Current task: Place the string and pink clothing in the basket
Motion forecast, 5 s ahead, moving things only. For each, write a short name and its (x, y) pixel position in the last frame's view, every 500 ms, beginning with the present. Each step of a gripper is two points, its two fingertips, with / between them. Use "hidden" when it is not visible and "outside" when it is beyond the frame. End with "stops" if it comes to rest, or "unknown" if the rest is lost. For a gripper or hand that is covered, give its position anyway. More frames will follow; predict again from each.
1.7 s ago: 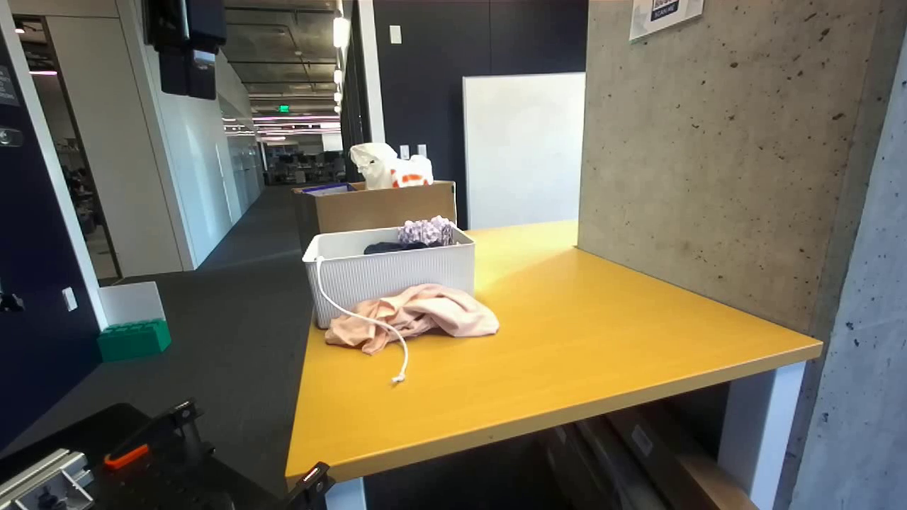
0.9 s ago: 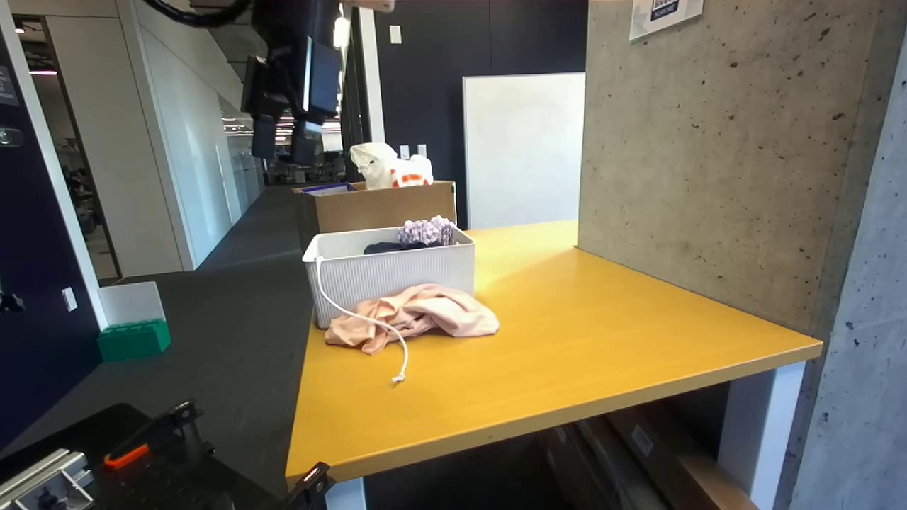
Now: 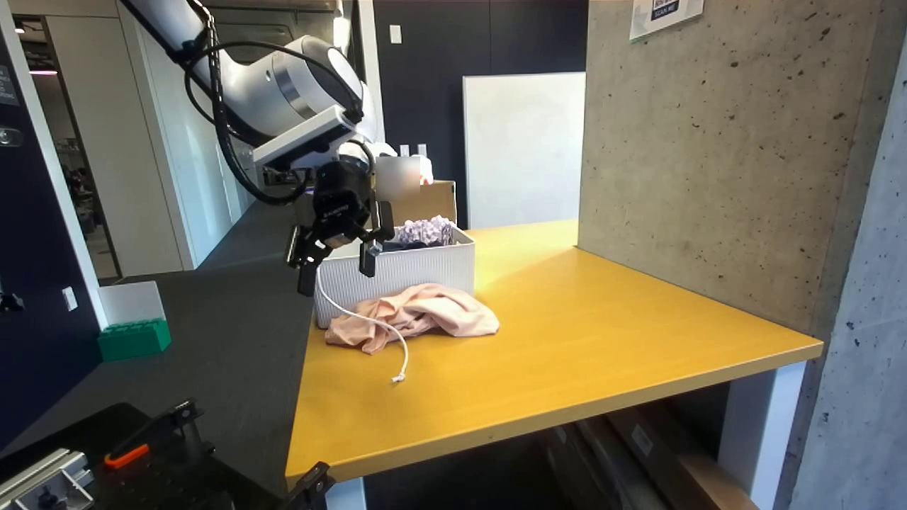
gripper: (367, 275)/(310, 295) (382, 264)/(322, 293) (407, 257)/(352, 290) (387, 267)/(341, 309) (389, 240)/(352, 286) (389, 210)/(361, 255) (389, 224)/(358, 264) (384, 263)/(349, 297) (381, 280)/(349, 309) (366, 296)/(335, 323) (365, 311)/(352, 322)

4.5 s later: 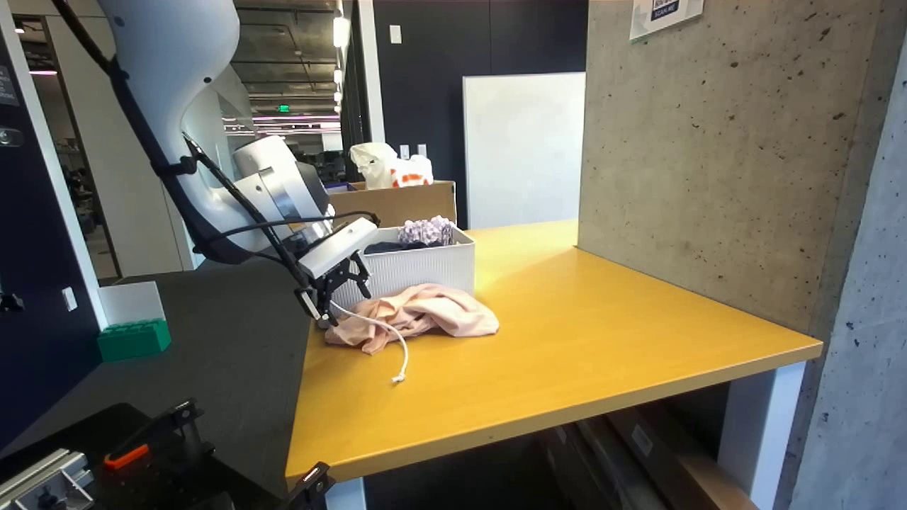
white string: (350, 313) (353, 313) (351, 297) (360, 268) (390, 220) (398, 204) (401, 207) (403, 234) (400, 251) (400, 251) hidden
gripper: (366, 297)/(336, 323) (364, 312)/(353, 322) (350, 311)/(349, 312) (338, 234)/(337, 235) (393, 173)/(392, 175) (406, 136)/(405, 138) (413, 161)/(413, 162) (419, 175)/(411, 190) (415, 170)/(392, 199) (431, 211)/(397, 239) (429, 264)/(393, 288)

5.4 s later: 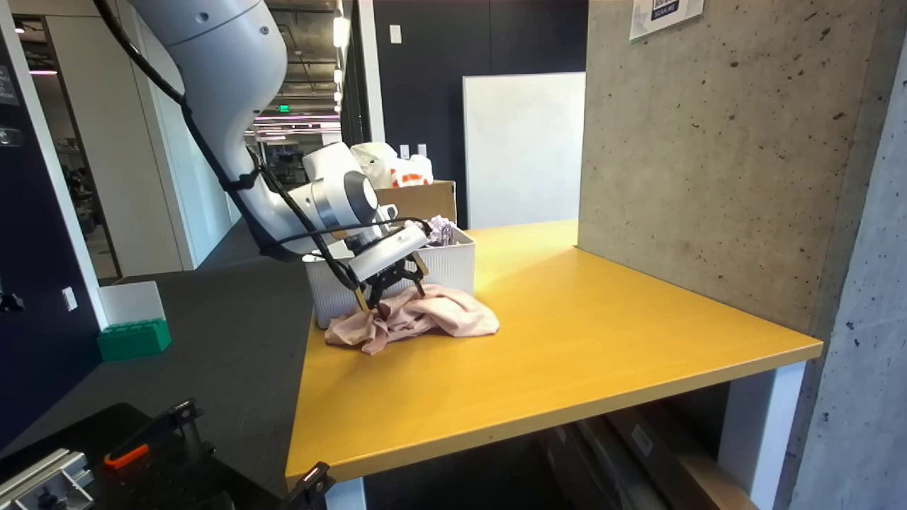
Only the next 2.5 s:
pink clothing: (412, 316) (416, 319) (424, 320) (434, 293) (419, 246) (382, 201)
gripper: (421, 295)/(386, 318) (420, 315)/(397, 330) (415, 321)/(407, 327) (434, 286)/(427, 292) (425, 173)/(420, 181) (376, 172)/(372, 179)

